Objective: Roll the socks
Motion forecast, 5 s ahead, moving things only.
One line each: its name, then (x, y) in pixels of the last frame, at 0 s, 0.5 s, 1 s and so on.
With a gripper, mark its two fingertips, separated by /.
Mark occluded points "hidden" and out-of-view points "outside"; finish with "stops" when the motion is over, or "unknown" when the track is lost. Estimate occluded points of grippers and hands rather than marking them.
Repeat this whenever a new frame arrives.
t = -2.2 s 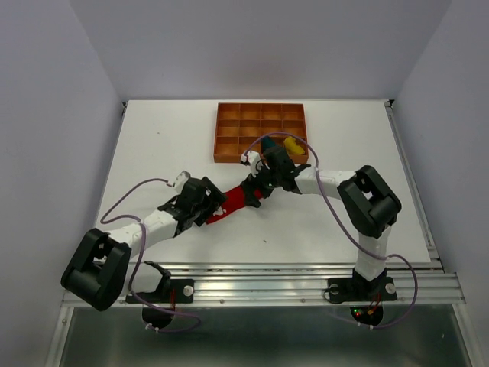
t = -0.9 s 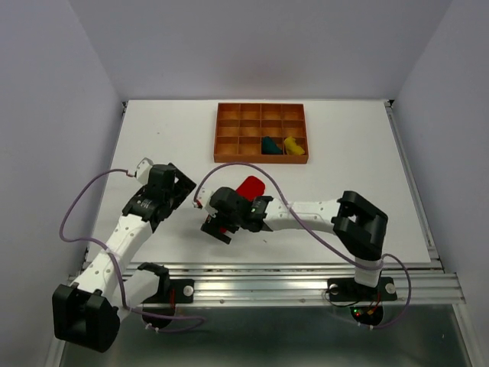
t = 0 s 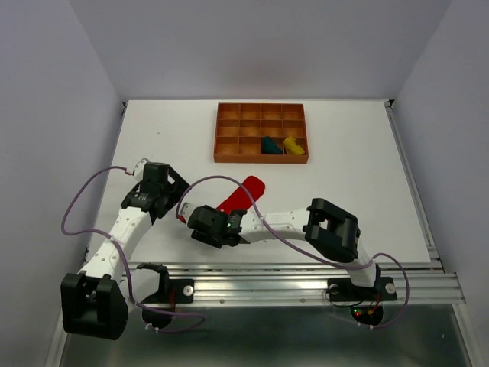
red sock: (238, 203) (238, 203) (241, 206) (243, 210) (249, 208) (260, 205) (269, 203) (273, 201) (274, 201) (272, 202) (267, 203)
robot's left gripper: (169, 206)/(187, 188) (169, 206)/(187, 188) (181, 215)/(198, 199) (199, 221)/(217, 208) (211, 225)/(229, 214) (216, 226)/(232, 216) (225, 227)/(241, 219) (236, 215)/(249, 210) (246, 208)/(254, 205) (252, 208)/(252, 208) (242, 217)/(242, 217)
robot's right gripper: (215, 235)/(221, 220) (217, 232)/(220, 225) (229, 236)/(229, 236) (236, 238)/(236, 237) (237, 233)/(238, 233) (248, 223)/(248, 224) (253, 218)/(254, 218) (256, 217)/(256, 217) (256, 217)/(256, 218) (258, 217)/(258, 218) (247, 219)/(253, 217)

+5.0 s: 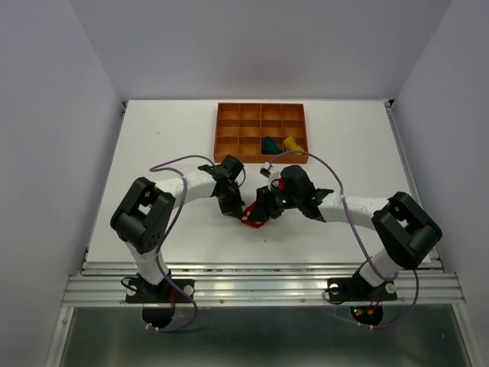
robot's left gripper: (242, 217)/(242, 217) (236, 219)/(236, 219) (236, 219)/(236, 219) (234, 219)/(236, 218) (227, 213)/(240, 208) (232, 217)/(245, 212) (236, 218)/(248, 214) (235, 219)/(246, 214) (235, 222)/(245, 217) (239, 220)/(248, 216) (246, 217)/(248, 216)
robot's right gripper: (247, 219)/(253, 216) (245, 232)/(254, 223) (243, 229)/(248, 224) (248, 225)/(249, 225) (251, 226)/(252, 226) stops

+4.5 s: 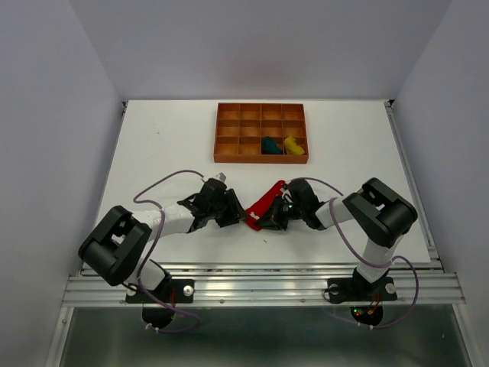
red sock: (267, 205) (267, 205) (268, 205) (265, 210) (260, 215) (260, 214) (259, 216) (259, 216) (258, 217) (267, 217) (277, 222)
robot's left gripper: (238, 220)/(248, 216) (245, 217)/(248, 216) (246, 215)/(247, 215) (242, 219)/(242, 219) (234, 224)/(234, 224) (233, 228)/(233, 228) (233, 229)/(233, 228) (233, 229)/(233, 229) (233, 229)/(234, 229) (226, 222)/(237, 218) (226, 209)/(239, 204)
robot's right gripper: (254, 226)/(254, 226) (254, 226)/(254, 226) (252, 220)/(257, 223) (245, 226)/(262, 216) (240, 245)/(253, 222) (235, 257)/(242, 232) (234, 254)/(239, 235) (236, 248)/(239, 235) (241, 237)/(241, 237) (247, 234)/(247, 234) (256, 233)/(256, 233)

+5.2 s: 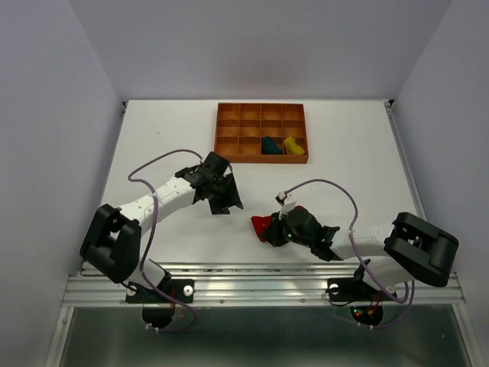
red sock: (279, 224) (288, 227) (290, 227) (291, 227) (283, 226) (270, 226) (265, 228) stops
robot's left gripper: (230, 212)/(243, 207) (249, 217)/(262, 214) (262, 219)/(273, 218) (266, 223)/(271, 222) (256, 224)/(256, 224) (247, 229)/(247, 229) (237, 226)/(237, 226) stops
robot's right gripper: (260, 234)/(260, 234) (268, 234)/(268, 234) (270, 233)/(270, 233) (271, 232)/(271, 232) (264, 232)/(264, 232) (258, 236)/(258, 236) (255, 241)/(261, 236) (238, 257)/(248, 236) (228, 260)/(237, 235) (230, 255)/(239, 230) (234, 248)/(243, 229)

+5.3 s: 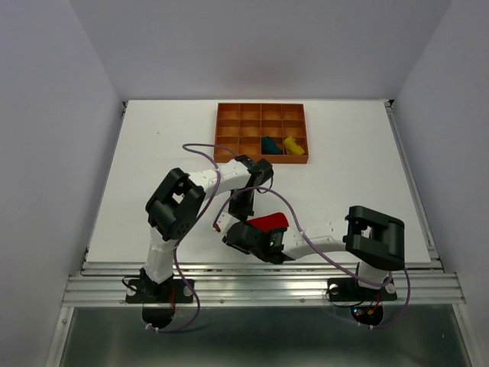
red sock: (263, 227) (262, 228) (250, 229) (251, 230) (257, 232) (258, 232) (259, 232) (261, 232) (263, 232) (264, 232) (254, 223)
robot's left gripper: (237, 226)/(237, 226) (231, 220)/(240, 221) (211, 194)/(223, 191) (212, 213)/(224, 209) (232, 220)/(244, 218) (236, 225)/(247, 223) (234, 224)/(245, 223) (234, 227)/(245, 225) (244, 226)/(247, 225) (243, 225)/(243, 225) (236, 222)/(236, 222)
robot's right gripper: (238, 241)/(242, 233) (240, 236)/(241, 235) (231, 231)/(232, 230) (239, 234)/(240, 233) (246, 235)/(246, 235) (247, 234)/(248, 234) (247, 233)/(248, 233) (248, 232)/(249, 231) (248, 231)/(249, 231) (245, 229)/(253, 227) (268, 230)/(270, 230)

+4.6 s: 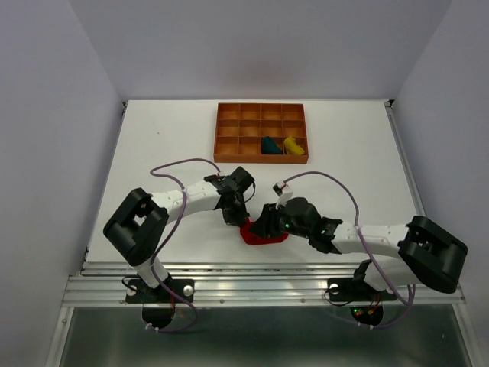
red sock: (264, 232) (253, 222) (246, 212) stops
robot's left gripper: (243, 225)/(243, 225) (235, 222)/(235, 222) (231, 220)/(231, 220) (232, 219)/(232, 219) (232, 219)/(232, 219) (232, 219)/(232, 219) (232, 219)/(232, 219) (232, 220)/(232, 220) (231, 213)/(237, 209) (220, 210)/(232, 202) (224, 215)/(237, 209)
robot's right gripper: (248, 228)/(255, 226) (266, 226)/(268, 226) (256, 200)/(257, 200) (252, 215)/(269, 200) (241, 243)/(250, 218) (235, 246)/(241, 221) (235, 247)/(240, 224) (240, 230)/(241, 227) (239, 228)/(239, 228) (240, 226)/(240, 226) (244, 226)/(244, 226)

